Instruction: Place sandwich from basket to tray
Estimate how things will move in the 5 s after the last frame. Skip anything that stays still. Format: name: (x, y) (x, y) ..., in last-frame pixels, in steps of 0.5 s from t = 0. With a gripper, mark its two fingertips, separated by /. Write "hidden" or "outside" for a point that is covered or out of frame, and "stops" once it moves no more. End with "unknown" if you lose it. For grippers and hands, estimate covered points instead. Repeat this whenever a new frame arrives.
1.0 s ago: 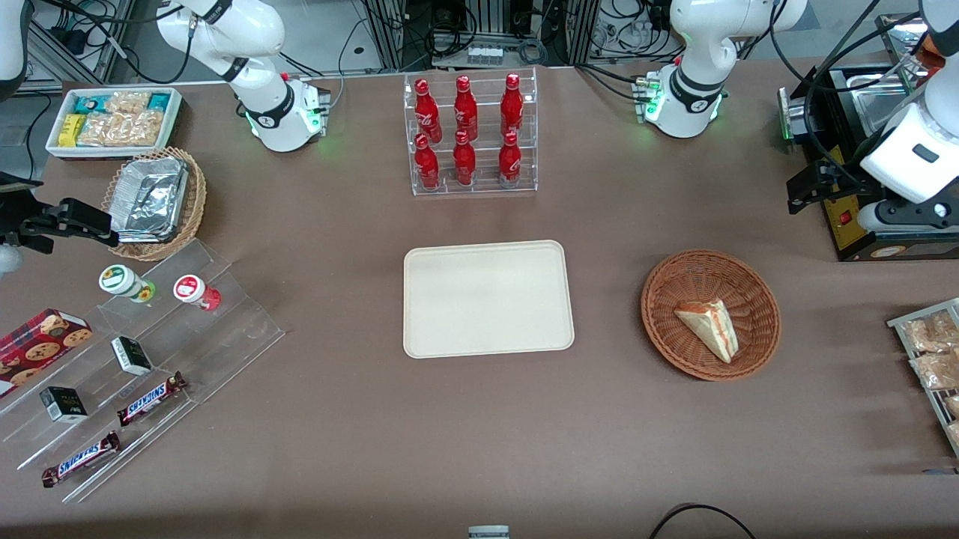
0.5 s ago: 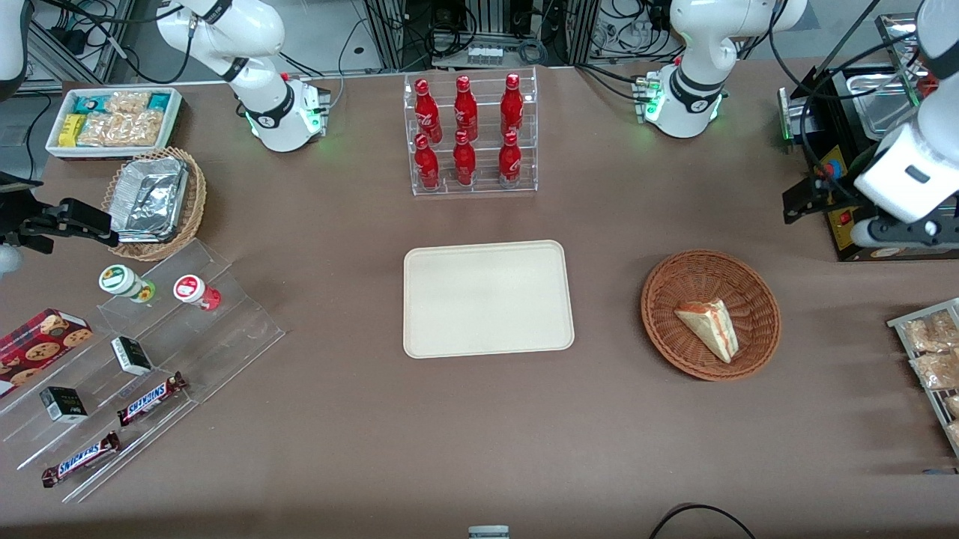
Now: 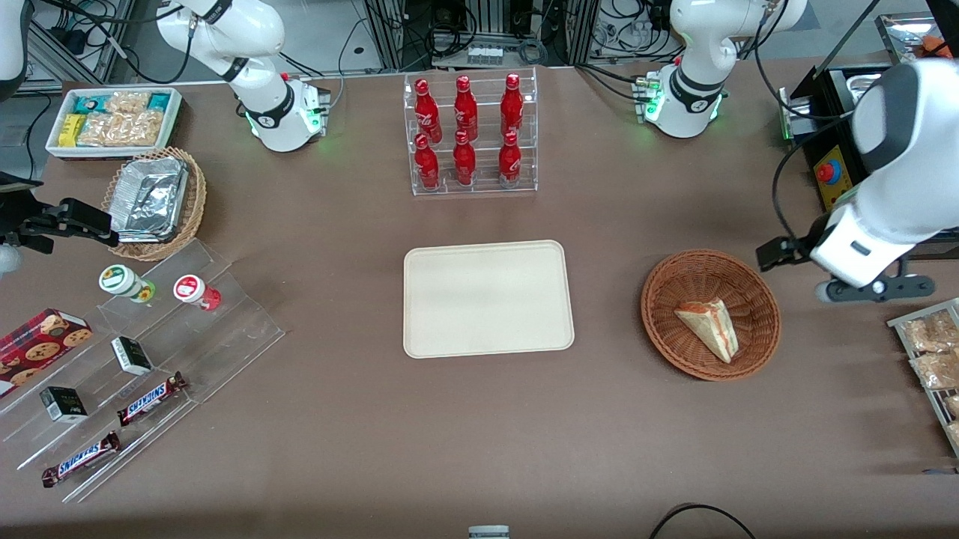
triangular sandwich: (710, 326) (710, 326) (710, 326) (710, 326) (710, 326) (710, 326) (709, 326) (672, 317) (592, 324) (525, 323) (491, 321)
gripper: (763, 268)/(819, 263) (743, 295)/(786, 277) (723, 304)/(759, 282) (710, 318)/(742, 296) (699, 324)/(730, 302) (697, 323)/(723, 306) (706, 320)/(715, 314) (679, 300)/(685, 297) (583, 294)/(590, 293) (514, 294)/(521, 294) (484, 297)/(491, 298)

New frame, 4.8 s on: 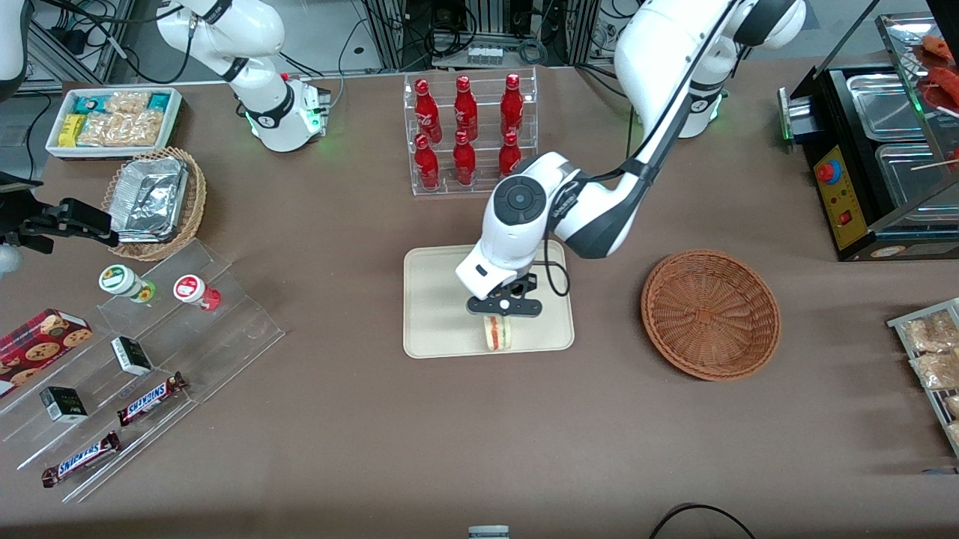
gripper: (493, 298)/(500, 298) (478, 298)/(485, 298) (477, 294)/(484, 294) (480, 293)/(489, 293) (465, 289)/(503, 289) (500, 274)/(548, 269) (598, 266)/(651, 253) (686, 243)/(745, 234) (774, 216)/(837, 212) (813, 200)/(878, 198) (813, 197)/(878, 197)

